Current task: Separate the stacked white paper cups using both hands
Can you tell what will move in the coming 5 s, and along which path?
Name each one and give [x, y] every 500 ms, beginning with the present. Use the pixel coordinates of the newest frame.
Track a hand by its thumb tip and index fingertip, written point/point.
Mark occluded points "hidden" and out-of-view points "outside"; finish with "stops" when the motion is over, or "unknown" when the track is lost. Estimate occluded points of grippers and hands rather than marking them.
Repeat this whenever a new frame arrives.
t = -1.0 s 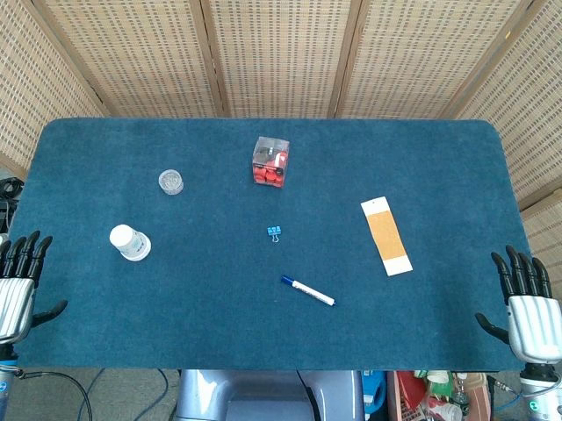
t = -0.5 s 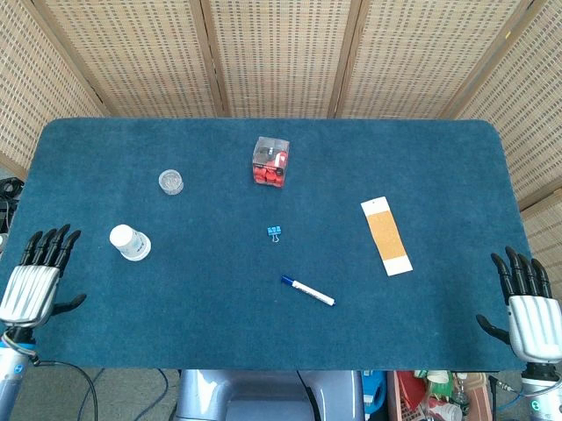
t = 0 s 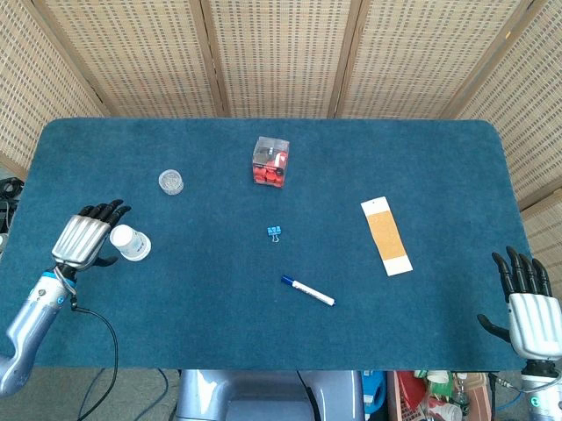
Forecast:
white paper cup (outer): [130, 242] [130, 242] [130, 240] [152, 231] [204, 230] [275, 237] [308, 242] [314, 245] [314, 245] [314, 245] [304, 238]
white paper cup (inner): [133, 244] [133, 244] [133, 241] [158, 232] [211, 231] [282, 240] [315, 245] [321, 248] [321, 248] [323, 249] [338, 253]
left robot hand: [117, 259]/[130, 208] [122, 256]/[137, 217] [125, 252]/[129, 221] [147, 244]/[146, 213] [197, 242]/[195, 212] [267, 246]/[266, 218] [299, 251]/[299, 222] [307, 253]/[307, 224] [307, 254]/[307, 225] [308, 255]/[308, 226] [298, 249]/[297, 221]
right robot hand: [479, 316]/[493, 253] [479, 315]/[494, 253] [479, 314]/[494, 253] [472, 311]/[483, 251] [454, 298]/[455, 246] [417, 272]/[405, 239] [368, 261]/[354, 240] [339, 261]/[325, 243] [337, 261]/[323, 244] [337, 261]/[322, 245] [346, 261]/[331, 245]

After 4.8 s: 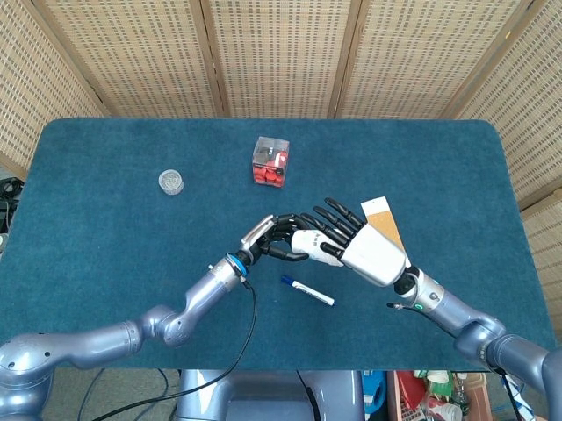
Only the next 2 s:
white paper cup (outer): [313, 245] [290, 228] [231, 216] [166, 222] [149, 229]
white paper cup (inner): [325, 249] [357, 258] [385, 261] hidden hidden
left robot hand: [308, 256]/[308, 227] [283, 239]/[280, 212] [225, 227]/[224, 201] [155, 233]/[165, 203] [133, 242]/[155, 198]
right robot hand: [337, 261]/[321, 246] [360, 261]/[348, 245] [382, 263]/[370, 249] [381, 271]/[368, 263] [375, 271]/[355, 259]

